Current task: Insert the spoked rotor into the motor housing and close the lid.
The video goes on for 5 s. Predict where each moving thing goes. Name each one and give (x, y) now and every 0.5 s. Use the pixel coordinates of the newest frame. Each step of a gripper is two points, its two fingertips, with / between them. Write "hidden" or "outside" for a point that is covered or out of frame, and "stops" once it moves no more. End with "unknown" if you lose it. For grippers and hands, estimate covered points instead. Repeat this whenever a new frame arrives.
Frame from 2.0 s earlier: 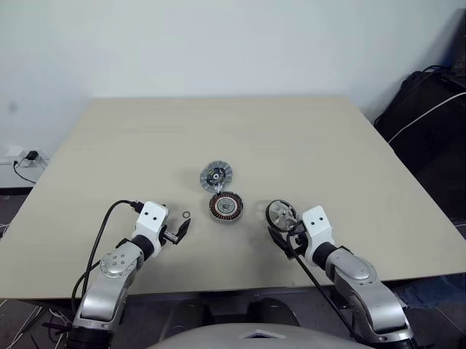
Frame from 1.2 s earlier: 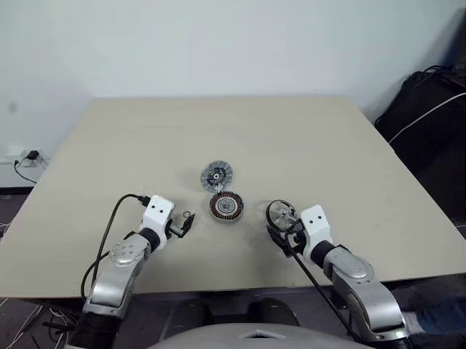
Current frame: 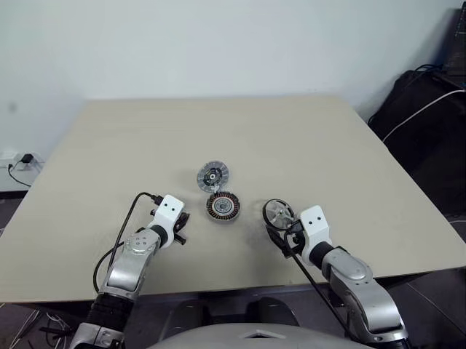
small metal ring: (183, 215) hidden hidden (227, 205) (227, 205) (227, 205) (224, 204) hidden (224, 204) stops
left gripper: (180, 212)/(189, 214) (213, 193)/(219, 196) (229, 196)/(235, 199) (225, 203)/(233, 206) (211, 205)/(219, 208) (197, 209)/(204, 212) (199, 212)/(205, 213) (200, 214)/(206, 216) (199, 217)/(205, 219) stops
right gripper: (265, 225)/(288, 216) (262, 222)/(286, 212) (261, 222)/(285, 212) (263, 224)/(286, 214) (252, 215)/(267, 206) (238, 203)/(243, 197) (222, 204)/(226, 201) (216, 204)/(220, 201) (221, 205)/(225, 202) (224, 204)/(228, 201) (286, 190)/(293, 189)

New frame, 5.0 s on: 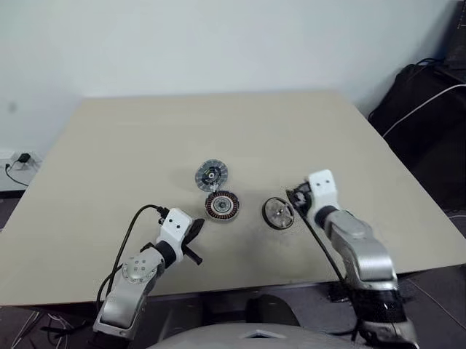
spoked rotor: (278, 214) (278, 214) (278, 214) (278, 214) (278, 214) (276, 212) (272, 210) (269, 203) (241, 191) (226, 198) (224, 198)
left gripper: (199, 218)/(205, 220) (202, 219)/(208, 220) (201, 219)/(207, 220) (200, 219)/(206, 221) (199, 220)/(205, 221) (198, 222)/(204, 223) (197, 223)/(203, 225) (198, 221)/(204, 222) (197, 225)/(202, 226) (189, 228)/(195, 229) (189, 225)/(195, 227)
right gripper: (286, 190)/(293, 189) (287, 209)/(291, 207) (283, 208)/(287, 209) (279, 207)/(283, 213) (275, 207)/(279, 216) (274, 211)/(278, 219) (274, 216)/(277, 222) (272, 208)/(275, 214) (246, 196)/(248, 201) (231, 203)/(234, 209) (229, 203)/(232, 209)

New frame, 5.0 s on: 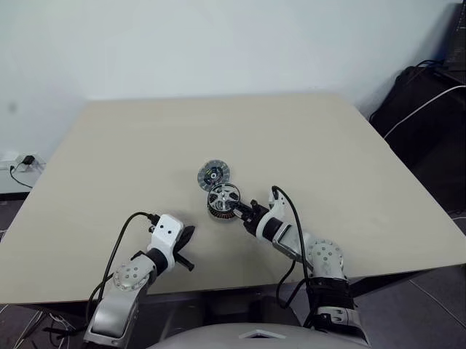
motor housing with copper coils: (224, 207) (224, 207) (224, 207) (224, 207) (224, 207) (224, 207) (224, 207) (224, 207) (224, 207) (224, 207) (230, 198)
round gray motor lid: (213, 176) (213, 176) (213, 176) (212, 176) (212, 176) (212, 176) (212, 176) (212, 176) (212, 176) (212, 176) (235, 168)
right gripper: (229, 203)/(232, 209) (226, 206)/(230, 212) (229, 193)/(233, 198) (258, 194)/(260, 199) (242, 194)/(247, 190) (225, 202)/(230, 198) (229, 199)/(232, 195) (235, 212)/(237, 205) (232, 214)/(234, 201) (227, 215)/(230, 198) (231, 213)/(236, 188)

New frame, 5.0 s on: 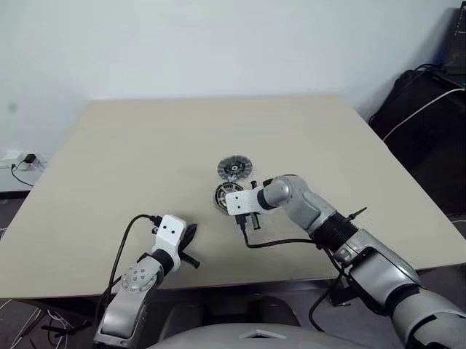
spoked rotor: (230, 197) (239, 207) (241, 207) (242, 207) (240, 207) (242, 203) (248, 225) (244, 222) stops
motor housing with copper coils: (230, 198) (239, 209) (241, 209) (241, 209) (241, 209) (242, 205) (247, 227) (244, 224) stops
round gray motor lid: (235, 168) (250, 180) (253, 180) (255, 180) (253, 180) (267, 184) (283, 212) (277, 210) (276, 213) (276, 213) (271, 212)
right gripper: (231, 213)/(236, 188) (248, 225)/(253, 197) (256, 233)/(262, 206) (246, 225)/(253, 200) (242, 224)/(248, 198) (242, 220)/(250, 194) (242, 239)/(254, 212) (234, 234)/(250, 209) (213, 230)/(221, 213) (237, 132)/(254, 123) (304, 207)/(316, 190)

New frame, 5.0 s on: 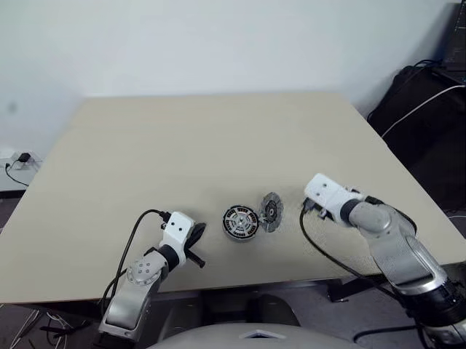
round gray motor lid: (271, 212) (262, 210) (248, 214) (242, 222) stops
right gripper: (304, 207)/(316, 190) (266, 214)/(274, 199) (237, 217)/(245, 202) (229, 220)/(237, 208) (241, 203)/(251, 193) (256, 180)/(270, 173) (265, 186)/(280, 178) (245, 222)/(261, 205) (234, 227)/(252, 207) stops

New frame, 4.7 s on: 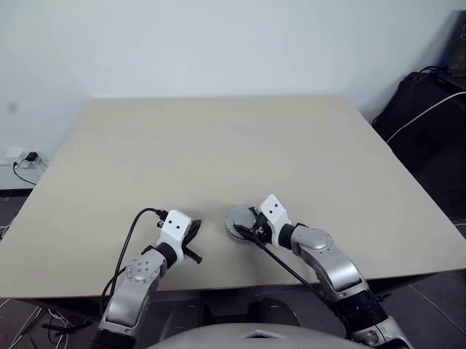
left gripper: (196, 220)/(202, 221) (208, 212)/(214, 214) (221, 204)/(225, 206) (233, 206)/(238, 209) (240, 213)/(245, 216) (240, 214)/(245, 217) (240, 214)/(244, 217) (239, 213)/(244, 216) (237, 212)/(242, 215) (228, 208)/(232, 211) (209, 199)/(213, 202)
right gripper: (234, 225)/(249, 208) (233, 226)/(248, 208) (233, 227)/(248, 209) (234, 228)/(248, 209) (239, 231)/(254, 211) (252, 231)/(270, 214) (258, 222)/(274, 216) (251, 216)/(259, 222) (246, 218)/(253, 231) (242, 220)/(249, 233) (244, 223)/(250, 235)

